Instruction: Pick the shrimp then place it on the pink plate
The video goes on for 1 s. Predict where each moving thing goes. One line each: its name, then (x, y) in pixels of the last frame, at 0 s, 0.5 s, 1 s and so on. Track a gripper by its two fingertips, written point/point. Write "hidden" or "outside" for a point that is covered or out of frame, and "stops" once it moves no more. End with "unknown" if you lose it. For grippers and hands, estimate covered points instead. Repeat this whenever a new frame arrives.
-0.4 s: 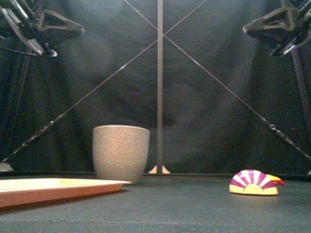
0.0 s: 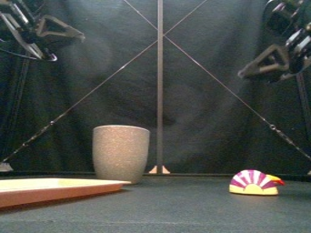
right gripper: (239, 74)/(241, 76) (242, 122)/(239, 119) (274, 141)/(262, 143)

